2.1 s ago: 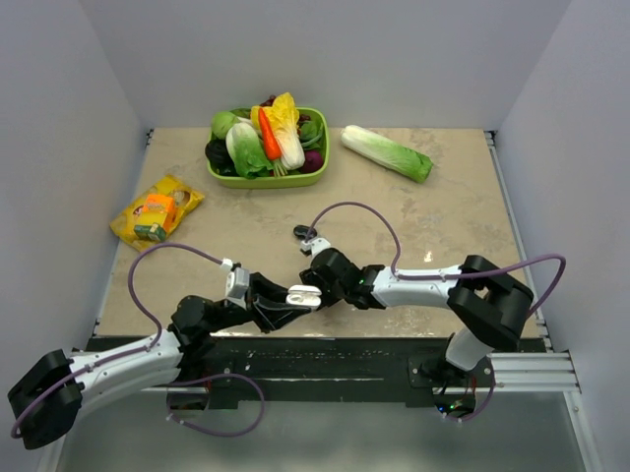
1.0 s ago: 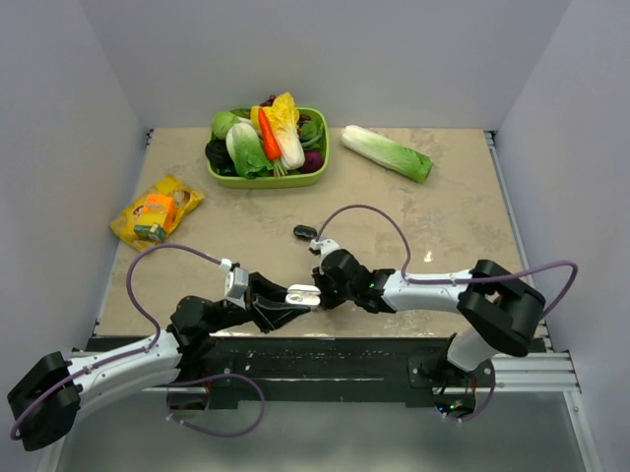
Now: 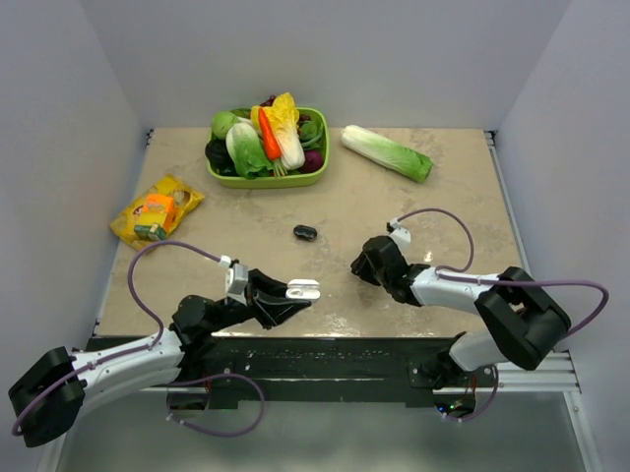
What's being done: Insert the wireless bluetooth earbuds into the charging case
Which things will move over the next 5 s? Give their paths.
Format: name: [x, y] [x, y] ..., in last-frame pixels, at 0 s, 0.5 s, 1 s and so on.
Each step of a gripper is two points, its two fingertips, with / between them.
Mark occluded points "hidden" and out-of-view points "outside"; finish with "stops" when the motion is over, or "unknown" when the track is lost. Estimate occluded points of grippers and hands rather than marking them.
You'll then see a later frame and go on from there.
robot's right gripper: [353, 264]/[363, 268] [367, 260]/[370, 261] [363, 277]/[363, 277] [355, 271]/[355, 271] [342, 271]/[346, 271] [343, 254]/[354, 252] [348, 260]/[360, 259] [345, 260]/[357, 258] [343, 264]/[350, 263] [346, 266]/[349, 265] [349, 255]/[352, 254]

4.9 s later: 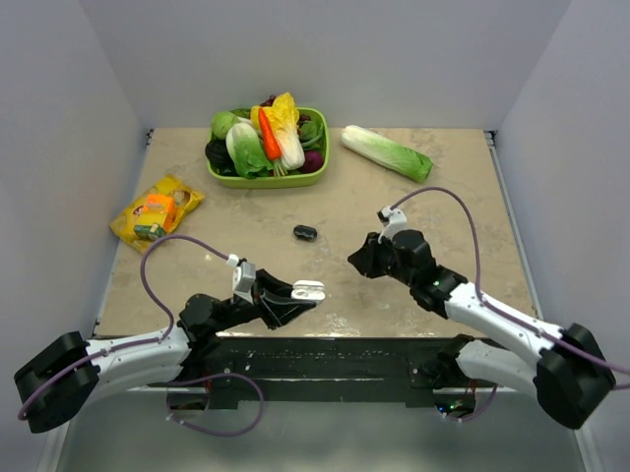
white charging case: [308, 291] [308, 275] [324, 276] [332, 280] [333, 281] [333, 281] [333, 279] [335, 275] [336, 271] [336, 269] [331, 284]
white earbud: hidden [359, 259] [354, 266] [343, 284] [341, 285] [342, 282] [342, 281] [342, 279] [343, 276] [343, 274] [338, 288]
robot's left gripper: [313, 293]/[315, 302] [311, 276]/[313, 286] [330, 274]/[332, 284] [340, 283]/[340, 294] [340, 284]/[341, 295] [340, 283]/[340, 294] [341, 280]/[341, 292] [343, 278]/[343, 290] [343, 275]/[343, 286] [342, 272]/[343, 282] [336, 285]/[336, 296]
robot's right gripper: [350, 258]/[353, 257] [358, 255]/[360, 252] [352, 267]/[352, 263] [340, 287]/[341, 283] [340, 288]/[340, 284] [342, 279]/[343, 275] [341, 281]/[342, 278] [341, 279]/[342, 275] [341, 281]/[346, 269] [348, 280]/[356, 265] [353, 251]/[361, 244]

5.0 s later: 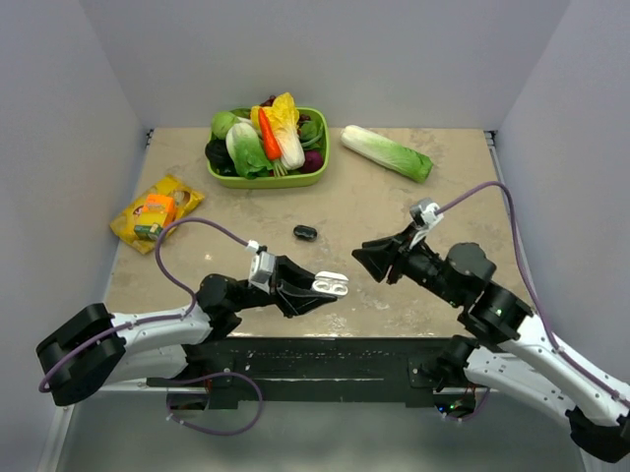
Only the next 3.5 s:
white charging case: [331, 284] [331, 284] [331, 287] [330, 286] [311, 234] [274, 236] hidden [275, 240]
robot's left gripper: [336, 285]/[336, 296] [336, 285]/[336, 296] [337, 285]/[337, 296] [338, 286]/[338, 297] [304, 225]/[311, 227] [274, 240]/[282, 238] [273, 242]/[288, 237] [243, 246]/[271, 235]
robot's right gripper: [353, 251]/[361, 244] [337, 268]/[344, 260] [343, 270]/[350, 260] [337, 277]/[343, 268] [360, 262]/[373, 259] [353, 279]/[366, 275] [356, 279]/[369, 275] [358, 278]/[371, 274]

